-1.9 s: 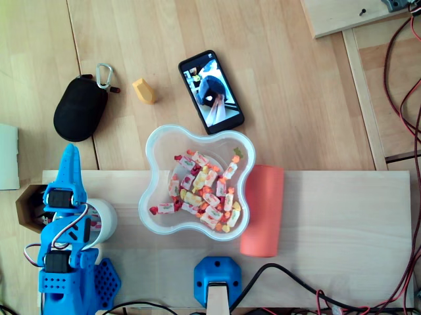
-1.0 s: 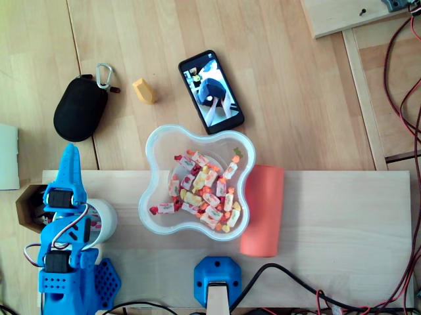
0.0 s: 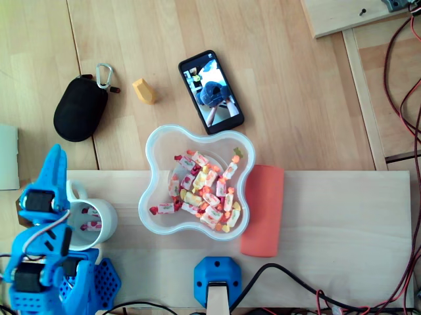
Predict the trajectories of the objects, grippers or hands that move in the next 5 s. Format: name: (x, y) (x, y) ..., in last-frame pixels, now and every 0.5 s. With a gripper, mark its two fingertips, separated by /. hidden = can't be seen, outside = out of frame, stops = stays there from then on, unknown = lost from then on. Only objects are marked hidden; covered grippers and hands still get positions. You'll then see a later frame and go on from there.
gripper: (64, 148)/(60, 143) (95, 184)/(96, 176) (161, 175)/(162, 165) (160, 182)/(162, 171) (169, 178)/(170, 168) (159, 193)/(159, 183) (160, 209)/(161, 200) (163, 211)/(164, 201) (161, 213)/(162, 203) (162, 213)/(163, 204) (166, 218)/(166, 208)

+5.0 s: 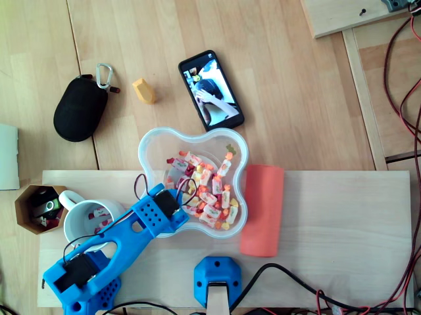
white candy with red wrapper ends: hidden hidden hidden hidden (184, 176) (112, 189) (79, 189) (76, 197) (74, 201) (71, 204) (70, 206)
gripper: (166, 218)/(166, 208) (166, 218)/(166, 209) (166, 218)/(166, 211) (182, 203)/(183, 196) (184, 179)/(184, 170) (111, 190)/(110, 182) (78, 191)/(76, 184) (75, 199)/(72, 193) (75, 200)/(72, 193) (70, 203)/(66, 197) (72, 204)/(68, 199)

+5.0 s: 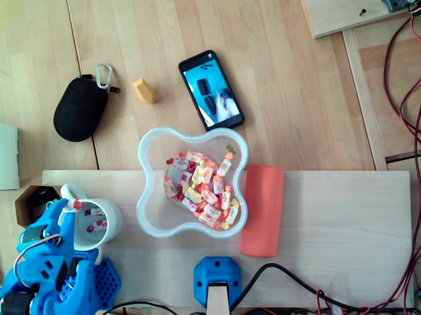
white candy with red wrapper ends: (70, 206) (73, 205) (97, 209) (100, 205) (79, 204) (75, 203) (76, 203) (77, 203) (80, 214) (78, 218) (78, 219)
gripper: (72, 204)/(68, 199) (74, 204)/(69, 199) (105, 212)/(100, 206) (110, 204)/(103, 200) (80, 200)/(73, 198) (81, 200)/(74, 198) (82, 200)/(75, 198) (83, 201)/(75, 199) (85, 212)/(78, 210) (84, 216)/(77, 213) (84, 217)/(77, 215)

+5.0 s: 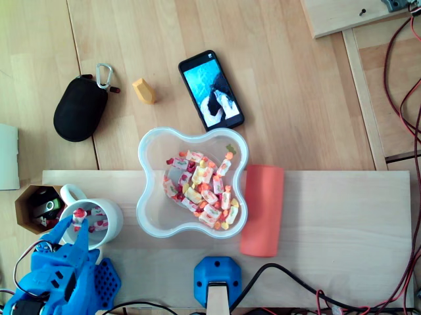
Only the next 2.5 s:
white candy with red wrapper ends: (78, 219) (87, 220) (95, 220) stops
gripper: (84, 217)/(77, 215) (84, 217)/(72, 213) (82, 208)/(70, 204) (70, 171)/(58, 167) (63, 152)/(63, 152) (53, 154)/(53, 154)

